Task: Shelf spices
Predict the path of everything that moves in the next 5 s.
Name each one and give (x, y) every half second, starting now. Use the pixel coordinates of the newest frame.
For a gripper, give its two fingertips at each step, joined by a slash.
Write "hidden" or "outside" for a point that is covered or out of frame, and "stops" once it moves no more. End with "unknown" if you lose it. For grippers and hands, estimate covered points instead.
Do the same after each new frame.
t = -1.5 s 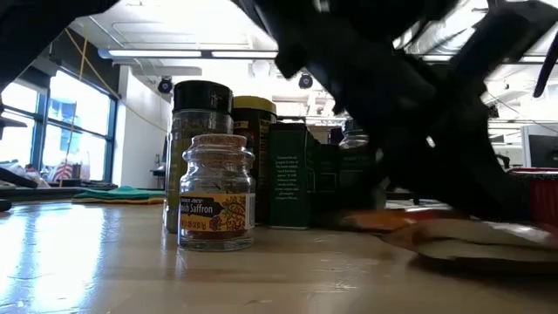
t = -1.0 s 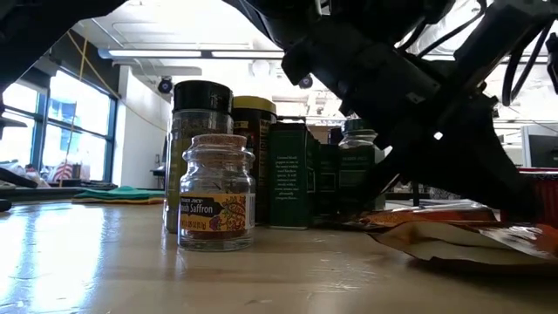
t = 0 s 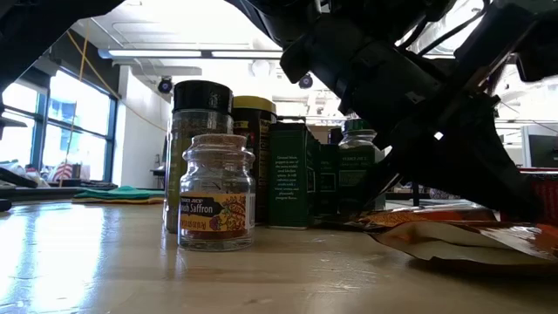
red paprika tin: (541, 208) (539, 188) (538, 168) (542, 165) (542, 165) (553, 178) (553, 178) (555, 178) (524, 149) (419, 47) (373, 78)
robot's left gripper: (538, 217)/(538, 217) (530, 217)/(530, 217) (510, 198)/(511, 198) (505, 143)/(505, 143) (525, 141)/(525, 141) (495, 78)/(496, 78) outside outside outside outside outside
robot's right gripper: outside outside outside outside outside outside outside outside outside/(533, 144) (414, 36)/(400, 43) (374, 74)/(370, 76)

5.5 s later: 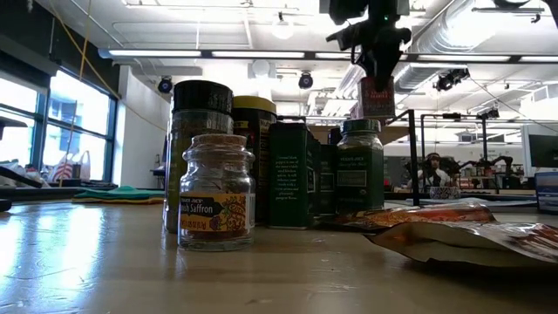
red paprika tin: (377, 98) (384, 106) stops
robot's left gripper: outside outside outside outside outside outside (199, 59)/(199, 59) (248, 38)/(248, 38) (244, 53)/(244, 53) (233, 68)/(234, 67) (233, 68)/(234, 67)
robot's right gripper: (379, 92)/(373, 95) (388, 104)/(381, 105) (388, 103)/(382, 101) (392, 98)/(383, 95) (396, 56)/(393, 54) outside (436, 34)/(407, 48) (334, 63)/(332, 76) (331, 66)/(340, 84) (323, 106)/(335, 116) (329, 135)/(342, 142)

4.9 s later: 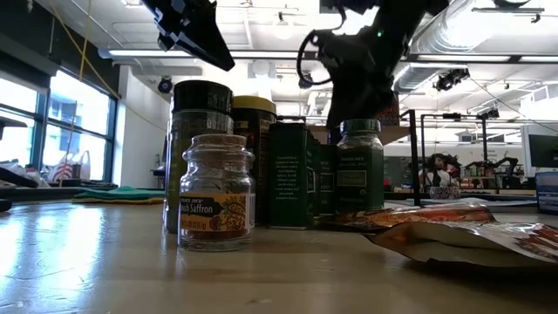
orange spice bottle with black cap: (338, 171) (340, 169) (337, 98) (331, 75) (311, 86) (296, 100) (290, 103) (294, 108) stops
robot's right gripper: (329, 131)/(341, 138) (334, 140)/(343, 144) (327, 64)/(335, 73) (325, 54)/(334, 60) (309, 80)/(317, 85) (291, 80)/(299, 86) (286, 83)/(294, 88) (288, 85)/(299, 91) (284, 69)/(295, 75) (300, 20)/(300, 31) (349, 60)/(351, 77)

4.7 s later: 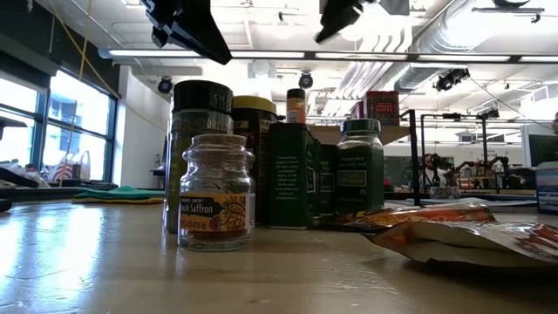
glass spice jar with green label: (360, 171) (361, 171) (362, 171) (349, 154) (316, 113) (289, 85) (290, 101) (288, 102) stops
robot's left gripper: (230, 61)/(232, 60) (231, 60)/(233, 59) (231, 60)/(233, 59) (232, 60)/(233, 59) (239, 52)/(240, 51) (236, 43)/(238, 41) (236, 43)/(238, 41) (239, 42)/(240, 41) (259, 48)/(265, 43) (276, 46)/(286, 38) (288, 83)/(299, 78)
robot's right gripper: (322, 26)/(318, 43) (343, 77)/(355, 93) (354, 134)/(369, 143) (355, 145)/(363, 148) (321, 47)/(327, 57) (285, 68)/(291, 73) (284, 87)/(291, 92) (281, 84)/(289, 91) (302, 58)/(310, 62) (367, 15)/(377, 23) (375, 22)/(388, 32)

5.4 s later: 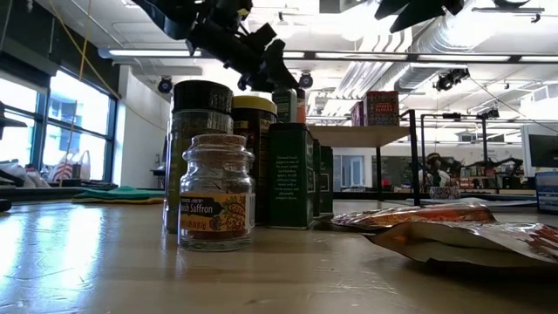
glass spice jar with green label: (284, 101) (263, 107) hidden hidden hidden hidden hidden hidden hidden hidden hidden
robot's left gripper: (288, 92)/(298, 88) (267, 90)/(277, 88) (241, 101)/(251, 98) (238, 108)/(249, 104) (238, 110)/(249, 106) (237, 102)/(250, 96) (256, 55)/(266, 48) (291, 70)/(303, 65) (290, 91)/(304, 89) (293, 92)/(302, 90) (296, 91)/(302, 90)

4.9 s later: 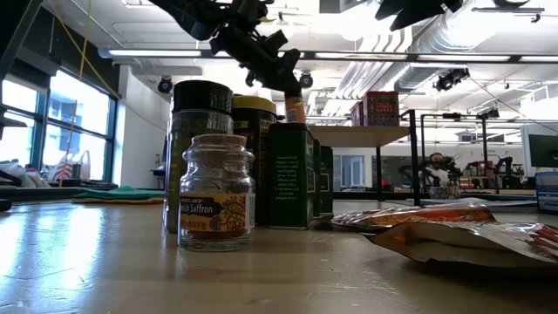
robot's left gripper: (295, 91)/(301, 90) (300, 89)/(306, 88) (296, 90)/(309, 88) (302, 85)/(314, 83) (292, 90)/(306, 87) (296, 90)/(309, 86) (300, 88)/(312, 84) (296, 88)/(309, 83) (300, 96)/(313, 93) (300, 91)/(309, 89) (285, 96)/(296, 96)

